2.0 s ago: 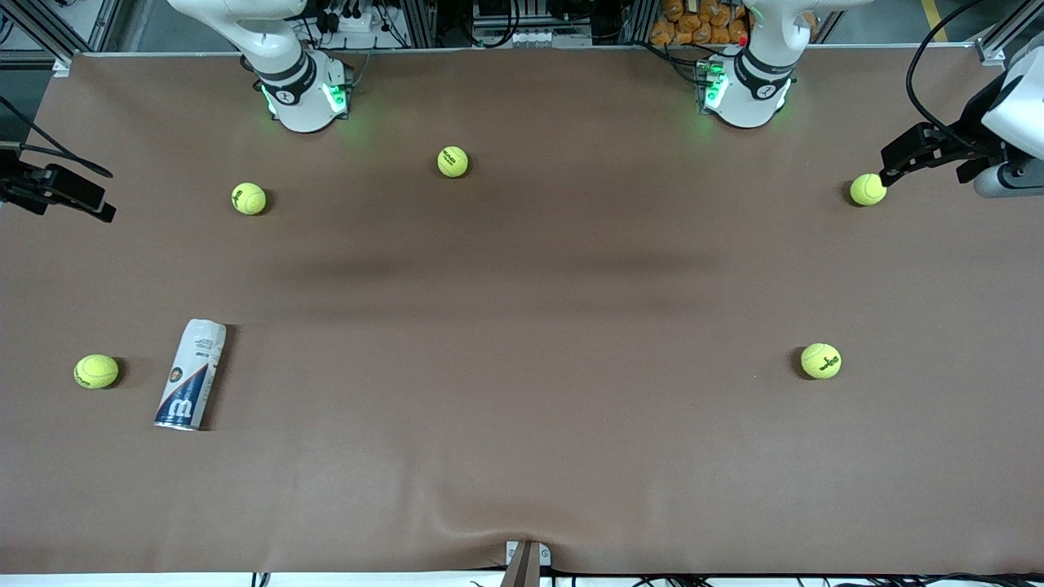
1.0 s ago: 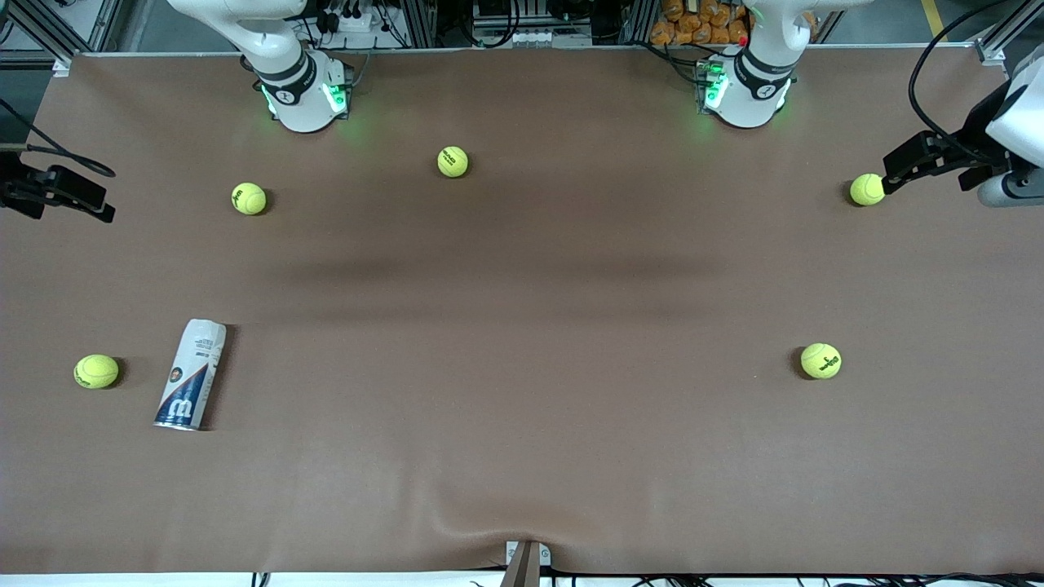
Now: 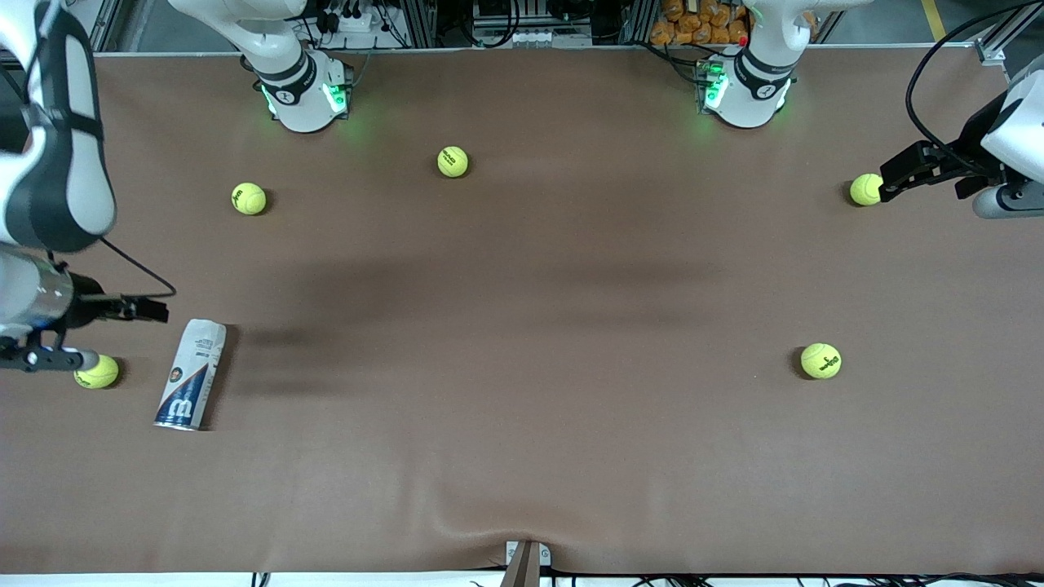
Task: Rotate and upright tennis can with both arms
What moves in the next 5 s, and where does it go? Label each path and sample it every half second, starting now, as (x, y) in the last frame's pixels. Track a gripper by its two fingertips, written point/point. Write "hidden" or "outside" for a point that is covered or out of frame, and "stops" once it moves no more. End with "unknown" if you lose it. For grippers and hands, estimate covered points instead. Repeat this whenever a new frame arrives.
white and blue tennis ball can: (191, 375) (191, 375) (191, 375) (191, 375) (191, 376) (196, 388) (201, 399) (275, 390) (367, 375) (458, 361) (473, 363)
robot's left gripper: (884, 196)/(955, 193) (884, 197)/(955, 193) (883, 198)/(953, 194) (878, 202)/(948, 198) (879, 202)/(948, 198) (879, 202)/(948, 198) (876, 205)/(945, 201) (872, 208)/(940, 205) (857, 211)/(921, 208) (840, 218)/(901, 216) (820, 226)/(877, 225)
robot's right gripper: (107, 313)/(162, 315) (132, 349)/(180, 351) (156, 362)/(201, 364) (167, 371)/(210, 373) (177, 377)/(215, 378) (178, 385)/(202, 383) (172, 405)/(193, 395) (329, 401)/(344, 384) (460, 358)/(467, 338) (472, 373)/(475, 353) (477, 383)/(483, 347)

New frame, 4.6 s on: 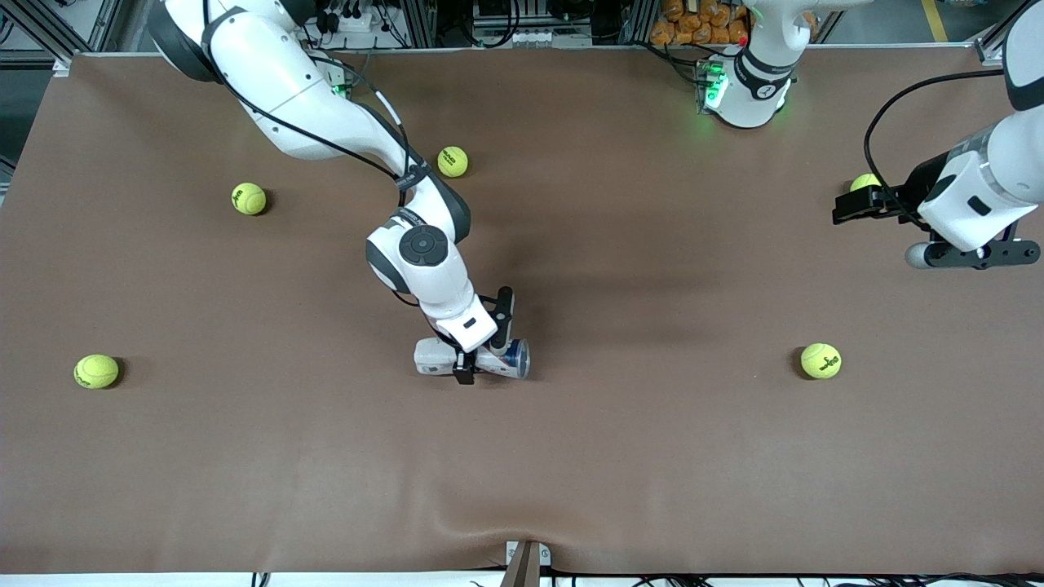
robot's left gripper: (836, 219)/(897, 217) (818, 227)/(874, 227) (784, 243)/(833, 244) (737, 298)/(773, 295) (661, 330)/(693, 324) (604, 356)/(632, 345) (561, 377)/(582, 358) (540, 387)/(555, 368) (526, 392)/(540, 376) (512, 384)/(523, 372) (505, 376)/(507, 375)
robot's right gripper: (476, 373)/(479, 353) (477, 384)/(483, 345) (477, 386)/(484, 347) (473, 379)/(488, 340) (458, 374)/(481, 335) (403, 394)/(436, 358) (366, 379)/(410, 352) (236, 361)/(292, 343) (117, 298)/(179, 294) (49, 242)/(115, 238) (57, 229)/(119, 224)

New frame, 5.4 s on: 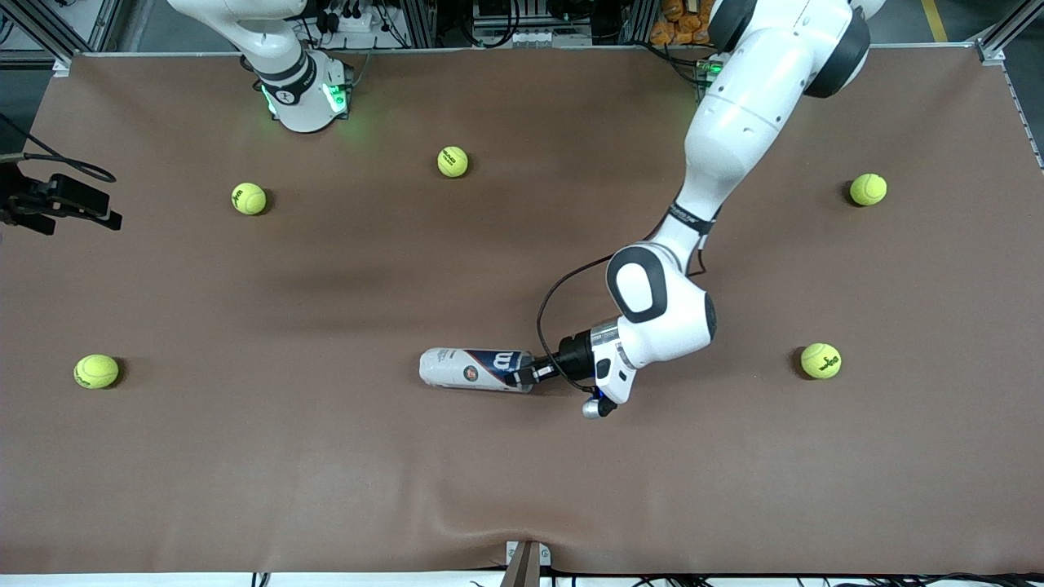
white and blue tennis ball can: (476, 370) (513, 347) (545, 326) (543, 314) (541, 303) stops
robot's left gripper: (505, 380)/(506, 379) (522, 367)/(524, 366) (557, 327)/(561, 327) (523, 292)/(526, 292) (518, 292)/(521, 292) (514, 292)/(517, 292) (508, 296)/(514, 296) (485, 294)/(527, 292) (549, 288)/(609, 276) (742, 282)/(813, 272) (872, 251)/(949, 244)

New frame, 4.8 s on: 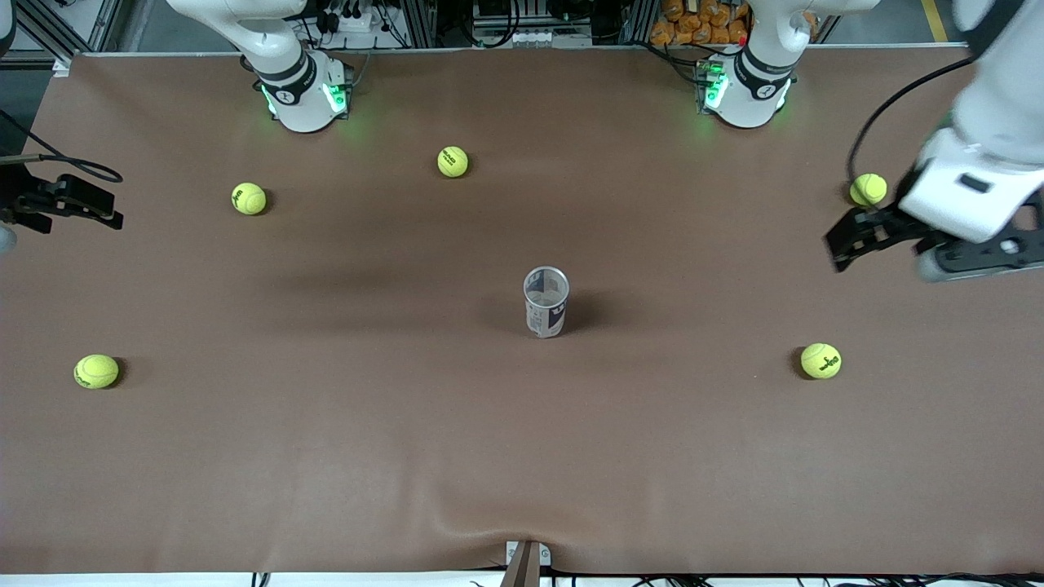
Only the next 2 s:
robot's left gripper: (837, 267)/(912, 257) (876, 230)/(947, 225) (885, 221)/(953, 214) (907, 218)/(976, 208) (897, 214)/(967, 206)

